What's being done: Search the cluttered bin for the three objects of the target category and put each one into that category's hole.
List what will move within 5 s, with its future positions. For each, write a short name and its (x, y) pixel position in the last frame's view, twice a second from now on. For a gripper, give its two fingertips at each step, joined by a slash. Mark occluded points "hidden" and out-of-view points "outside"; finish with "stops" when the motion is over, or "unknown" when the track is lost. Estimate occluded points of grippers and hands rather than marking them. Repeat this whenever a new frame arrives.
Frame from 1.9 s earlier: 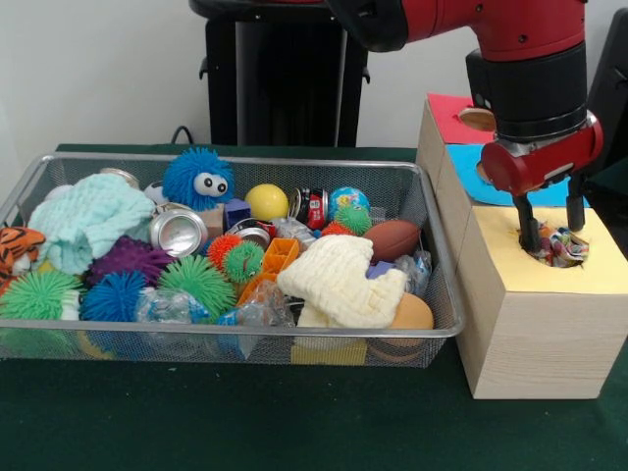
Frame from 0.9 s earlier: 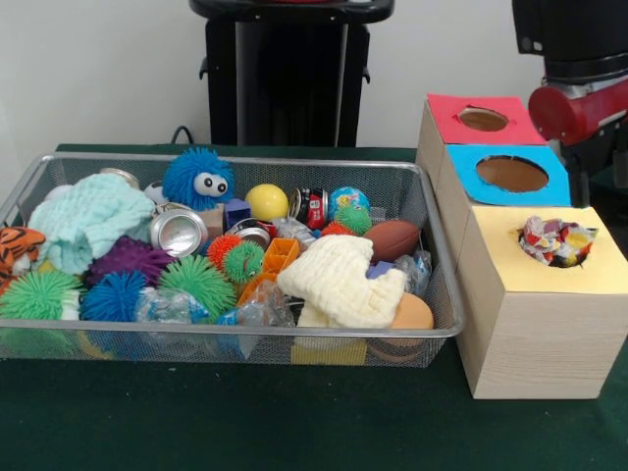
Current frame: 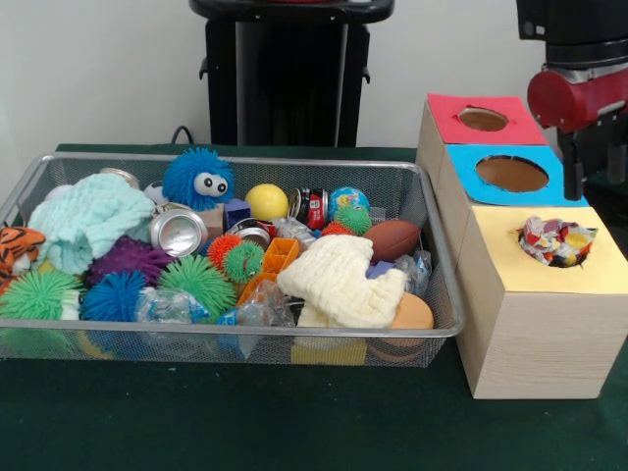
gripper: (609, 183)/(580, 196) (572, 196)/(553, 203) (558, 203)/(558, 203) (555, 207)/(555, 207) (555, 227)/(555, 227) (550, 240)/(550, 240) (534, 245)/(534, 245) (539, 224)/(539, 224) (508, 177)/(508, 177) (400, 173)/(400, 173) (277, 178)/(277, 178)

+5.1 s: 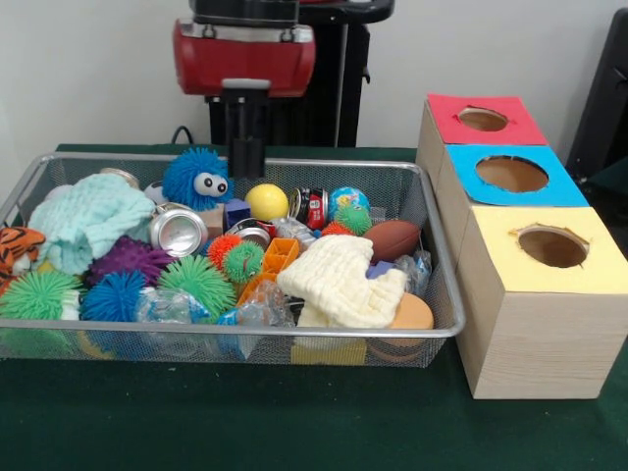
gripper: (235, 178)/(235, 178) (172, 180)/(150, 182) (141, 198)/(94, 206) (109, 233)/(60, 242) (104, 252)/(59, 262) (123, 232)/(84, 244) (114, 214)/(76, 226) (108, 218)/(71, 230) (107, 228)/(74, 241) (94, 230)/(75, 238) (83, 231)/(83, 231)

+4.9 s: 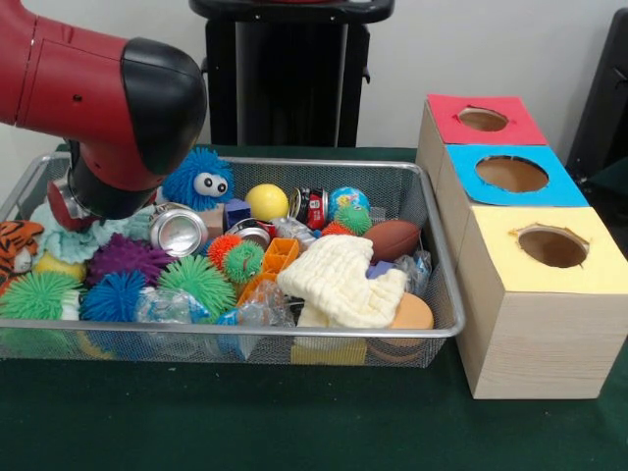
mint green cloth: (89, 220) (91, 216) (97, 207) (170, 226) (263, 260) (321, 258) (339, 252) (354, 222) (361, 206) (362, 201) (364, 186)
gripper: (83, 231)/(83, 231) (93, 212)/(93, 212) (138, 158)/(138, 158) (211, 147)/(211, 147) (294, 134)/(294, 134) (335, 122)/(335, 122) (359, 116)/(359, 116) (382, 90)/(382, 90) (395, 79)/(395, 79) (393, 83)/(393, 83) (389, 55)/(389, 55)

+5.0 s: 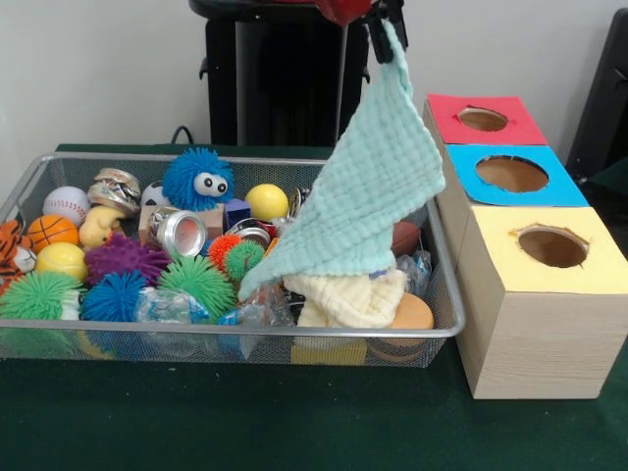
mint green cloth: (364, 186) (381, 143) (379, 131) (374, 138) (362, 166) (328, 203) (301, 246) (292, 248) stops
gripper: (387, 42)/(387, 42) (380, 6)/(380, 6) (377, 4)/(377, 4) (363, 27)/(363, 27) (339, 87)/(339, 87) (319, 110)/(290, 123) (316, 115)/(284, 129) (316, 150)/(278, 163) (289, 191)/(244, 202) (304, 237)/(263, 252) (339, 260)/(303, 279)

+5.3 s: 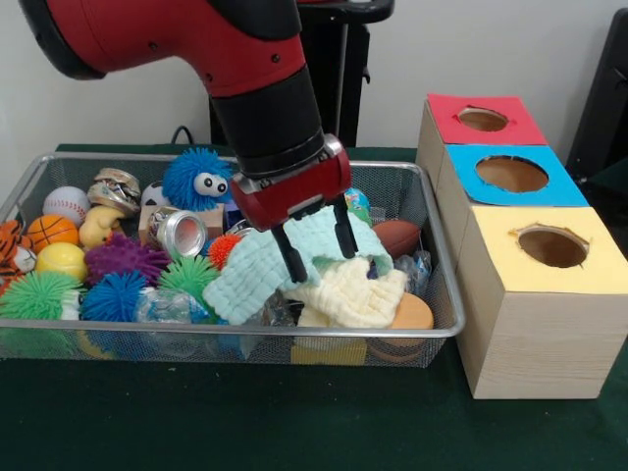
mint green cloth: (292, 248) (292, 252) (292, 255) (292, 257) (292, 250) (272, 206) (267, 144) (265, 87) (293, 88) (336, 123) (360, 162)
cream cloth: (342, 285) (344, 290) (344, 297) (342, 303) (338, 299) (312, 265) (296, 218) (298, 166) (330, 173) (374, 208) (403, 243)
gripper: (341, 260)/(305, 280) (331, 269)/(300, 288) (315, 287)/(285, 306) (293, 304)/(293, 304) (291, 294)/(291, 294) (280, 206)/(280, 206) (277, 132)/(277, 132) (281, 65)/(281, 65) (289, 43)/(289, 44) (367, 102)/(367, 102) (389, 145)/(388, 145)

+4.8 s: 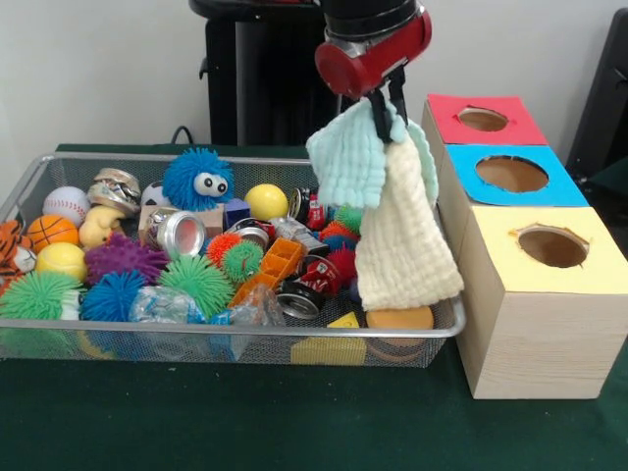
mint green cloth: (366, 155) (348, 182) (325, 226) stops
cream cloth: (404, 237) (397, 255) (383, 280) stops
gripper: (393, 135)/(393, 135) (386, 144)/(366, 159) (378, 145)/(351, 165) (347, 161)/(318, 180) (258, 187)/(217, 202) (170, 222)/(121, 235) (102, 271)/(53, 283) (77, 280)/(33, 295) (69, 291)/(26, 307) (58, 303)/(17, 319) (43, 286)/(5, 302)

